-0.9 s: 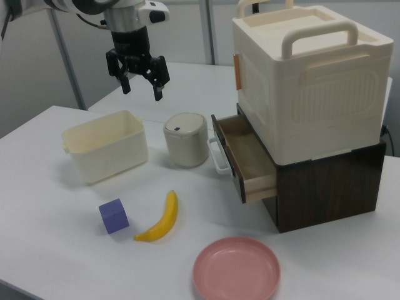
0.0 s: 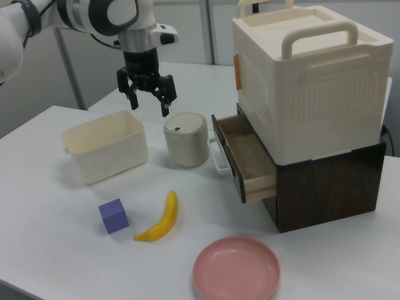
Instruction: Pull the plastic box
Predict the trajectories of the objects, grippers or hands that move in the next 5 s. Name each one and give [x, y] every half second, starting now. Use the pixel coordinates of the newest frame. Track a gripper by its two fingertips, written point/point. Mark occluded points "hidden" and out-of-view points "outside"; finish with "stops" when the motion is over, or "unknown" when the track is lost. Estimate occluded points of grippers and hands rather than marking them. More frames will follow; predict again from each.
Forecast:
gripper: [166, 115]/[137, 109] [176, 115]/[148, 108] [172, 115]/[144, 108] [152, 114]/[121, 112] [132, 116]/[101, 122] [120, 118]/[92, 127] [116, 132]/[89, 141] [118, 141]/[93, 150] [127, 146]/[101, 155] [125, 152]/[99, 161] [124, 151]/[97, 160]

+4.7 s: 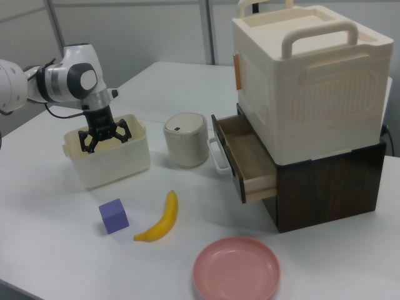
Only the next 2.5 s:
gripper: [124, 152]/[98, 161] [126, 150]/[99, 159] [126, 138]/[98, 148] [133, 117]/[103, 122] [154, 115]/[124, 113] [156, 109]/[129, 104]

